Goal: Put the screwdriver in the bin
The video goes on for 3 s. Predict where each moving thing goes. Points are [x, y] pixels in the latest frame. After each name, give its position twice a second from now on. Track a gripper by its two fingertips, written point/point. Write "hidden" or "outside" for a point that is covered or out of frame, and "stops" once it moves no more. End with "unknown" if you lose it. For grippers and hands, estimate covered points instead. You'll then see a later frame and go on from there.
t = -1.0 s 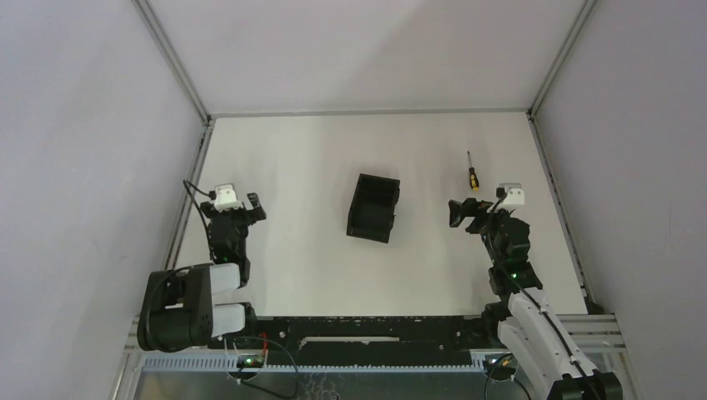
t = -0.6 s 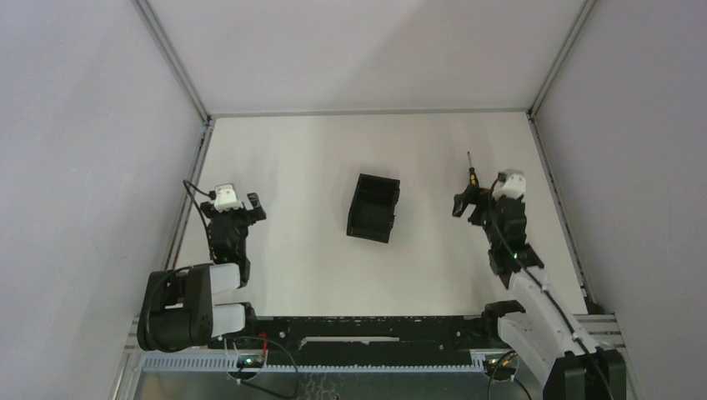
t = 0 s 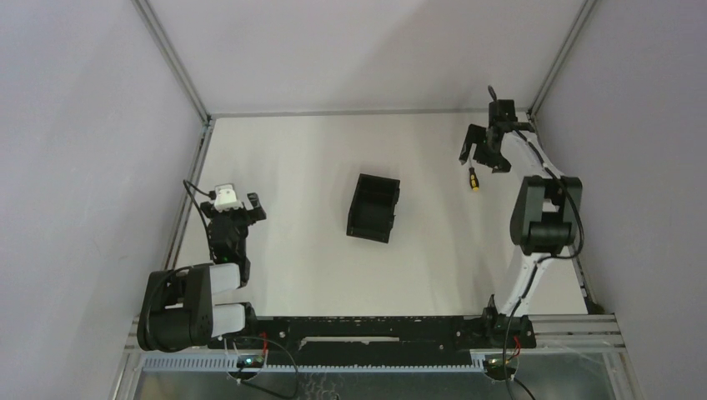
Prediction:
black and yellow screwdriver: [473, 173] [473, 173] [461, 169] [423, 165] [380, 198] [375, 214] [376, 215]
right gripper: [462, 161]/[494, 170] [463, 176]/[483, 181] [457, 179]/[466, 180] [418, 176]/[428, 177] [375, 207]/[385, 208] [370, 223]/[380, 224] [363, 207]/[390, 212]

